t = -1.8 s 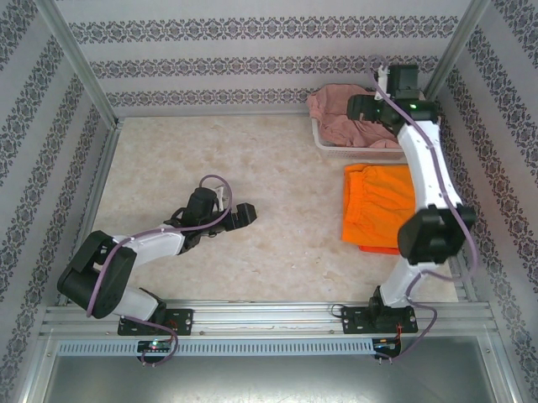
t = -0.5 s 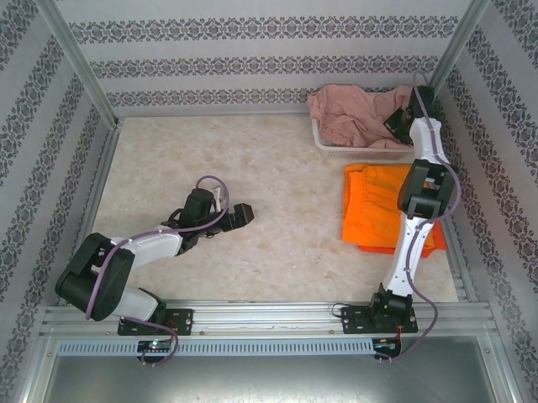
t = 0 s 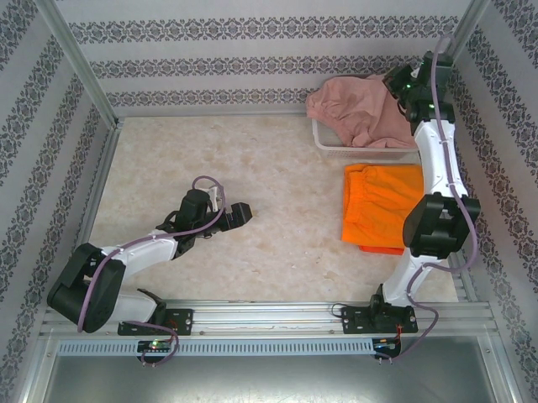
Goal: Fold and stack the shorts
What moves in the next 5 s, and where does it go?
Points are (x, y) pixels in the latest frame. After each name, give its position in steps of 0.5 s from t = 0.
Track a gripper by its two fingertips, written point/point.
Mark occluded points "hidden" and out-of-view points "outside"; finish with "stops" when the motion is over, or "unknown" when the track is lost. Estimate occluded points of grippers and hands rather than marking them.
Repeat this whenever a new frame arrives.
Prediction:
pink shorts: (367, 112) (336, 70) (252, 162) (235, 194) (227, 207) (223, 206) (217, 203) (212, 200) (114, 182) (170, 194) (215, 205)
robot's left gripper: (230, 217)/(250, 211) (229, 217)/(249, 210) (210, 206)/(230, 201) (179, 217)/(199, 204) (133, 240)/(144, 212) (126, 254)/(131, 224) (134, 252)/(136, 234) (114, 196)/(114, 196) (26, 64)/(26, 63) (207, 68)/(208, 68) (248, 107)/(271, 102)
robot's right gripper: (390, 75)/(391, 75) outside (275, 43)/(285, 46) (276, 128)/(293, 126) (237, 210)/(252, 186) (212, 259)/(208, 232) (206, 248)/(204, 239) (186, 235)/(186, 234) (109, 186)/(109, 185) (221, 190)/(222, 190) (283, 218)/(299, 231)

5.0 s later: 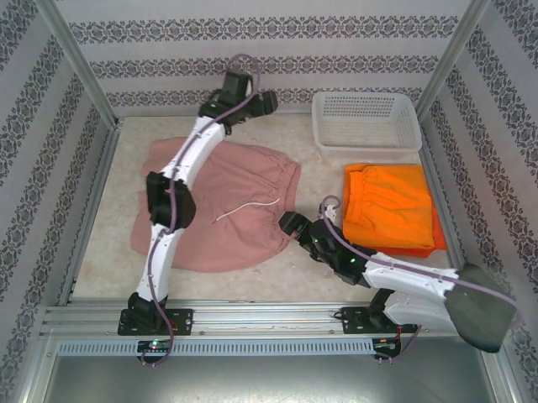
pink shorts: (215, 205) (215, 205) (215, 205) (222, 196) (229, 190) (229, 186) (229, 182) (228, 181) stops
robot's left gripper: (247, 106)/(270, 101) (178, 152)/(202, 138) (135, 208)/(153, 184) (143, 234)/(156, 208) (149, 247)/(160, 224) (156, 239)/(163, 227) (144, 196)/(144, 196) (144, 195)/(161, 181) (113, 229)/(125, 201) (132, 244)/(137, 226) (134, 234)/(135, 228)
robot's right gripper: (283, 217)/(300, 230) (269, 174)/(289, 184) (242, 162)/(260, 172) (252, 146)/(270, 157) (259, 142)/(277, 154) (258, 143)/(276, 154) (258, 142)/(276, 154) (258, 144)/(277, 155) (268, 126)/(286, 137) (278, 168)/(297, 177) (286, 184)/(305, 195)

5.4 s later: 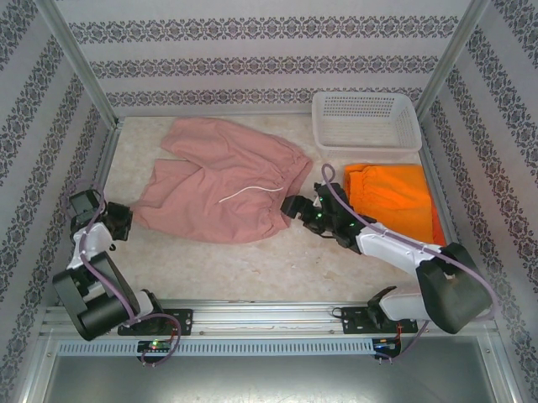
pink shorts: (225, 183) (225, 183) (224, 181) (226, 169) (205, 117) (211, 131) (224, 165) (220, 142) (197, 62) (208, 130) (215, 177)
robot's left gripper: (130, 216)/(130, 216) (131, 213)/(131, 213) (135, 213)/(135, 213) (135, 209)/(135, 209) (79, 103)/(79, 102) (38, 42)/(38, 42) (117, 189)/(117, 189) (115, 142)/(115, 142) (45, 16)/(45, 16) (112, 157)/(112, 157) (126, 207)/(126, 207)
robot's right gripper: (283, 206)/(298, 217) (275, 222)/(289, 234) (270, 216)/(281, 226) (289, 207)/(289, 207) (284, 78)/(284, 78) (287, 22)/(287, 22) (304, 165)/(304, 165) (293, 116)/(293, 116) (305, 8)/(305, 8) (297, 121)/(297, 122) (297, 205)/(297, 205)

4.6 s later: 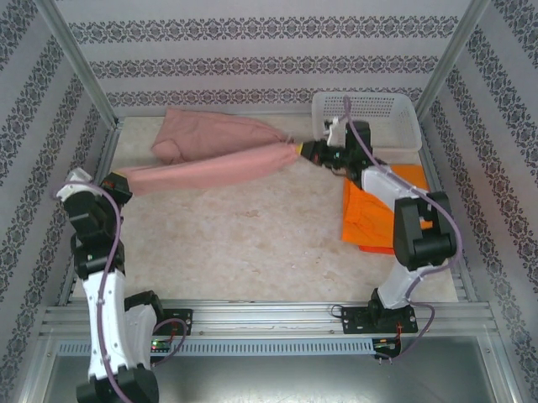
pink shorts: (212, 151) (216, 184) (211, 171) (221, 165) (224, 166) (227, 168) (227, 168) (233, 172) (236, 185) (239, 191) (239, 191)
robot's left gripper: (116, 173)/(117, 173) (126, 208)/(126, 208) (104, 143)/(104, 143) (130, 116)/(130, 116) (150, 99)/(150, 99) (155, 94)/(169, 82) (164, 126)/(182, 107) (182, 180)/(198, 162) (168, 217)/(185, 198) (163, 187)/(181, 169) (186, 201)/(205, 185)
robot's right gripper: (297, 149)/(297, 149) (299, 205)/(299, 205) (307, 157)/(307, 157) (309, 155)/(309, 155) (311, 158)/(311, 158) (308, 152)/(317, 167) (268, 149)/(281, 163) (270, 178)/(285, 190) (273, 193)/(289, 202) (280, 182)/(300, 189) (310, 184)/(330, 194)

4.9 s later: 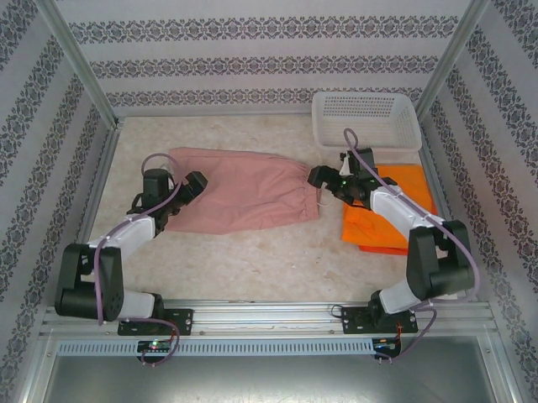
pink shorts: (239, 191) (239, 191) (239, 191) (248, 191) (279, 184) (292, 186) (280, 194) (277, 195) (282, 206) (285, 212) (285, 212)
robot's left gripper: (185, 195)/(203, 179) (188, 208)/(206, 192) (187, 208)/(205, 193) (177, 198)/(197, 184) (170, 195)/(192, 182) (171, 196)/(192, 183) (170, 194)/(190, 181) (191, 197)/(207, 183) (206, 192)/(213, 185) (225, 197)/(231, 192) (232, 204)/(235, 202)
robot's right gripper: (311, 178)/(332, 190) (308, 189)/(327, 198) (307, 194)/(311, 196) (317, 188)/(318, 188) (337, 154)/(337, 154) (304, 143)/(305, 142) (227, 180)/(250, 174) (254, 198)/(275, 202) (263, 234)/(283, 234) (254, 198)/(274, 191) (242, 214)/(258, 209)

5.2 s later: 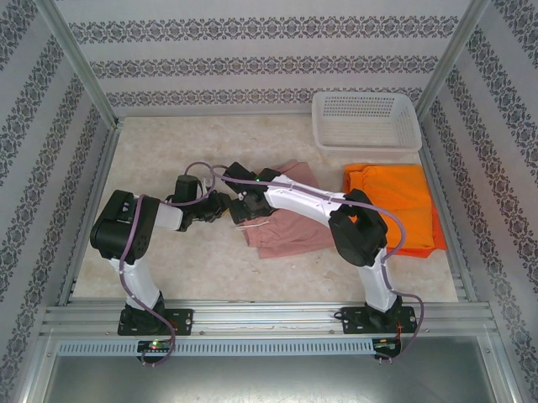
pink shorts: (285, 212) (284, 211) (284, 210) (285, 207) (278, 203) (277, 203) (276, 203) (273, 203) (269, 204) stops
robot's left gripper: (232, 204)/(234, 202) (232, 204)/(234, 203) (232, 204)/(233, 203) (232, 205)/(233, 204) (229, 205)/(232, 203) (212, 195)/(223, 186) (242, 177)/(252, 166) (249, 191)/(261, 180) (236, 187)/(250, 175) (239, 210)/(254, 198) (234, 213)/(251, 205)
robot's right gripper: (240, 216)/(255, 211) (245, 215)/(255, 211) (250, 206)/(250, 206) (251, 177)/(251, 177) (232, 196)/(242, 195) (236, 152)/(257, 161) (275, 177)/(296, 190) (280, 207)/(298, 222) (271, 207)/(288, 222) (268, 203)/(285, 219) (277, 194)/(299, 200)

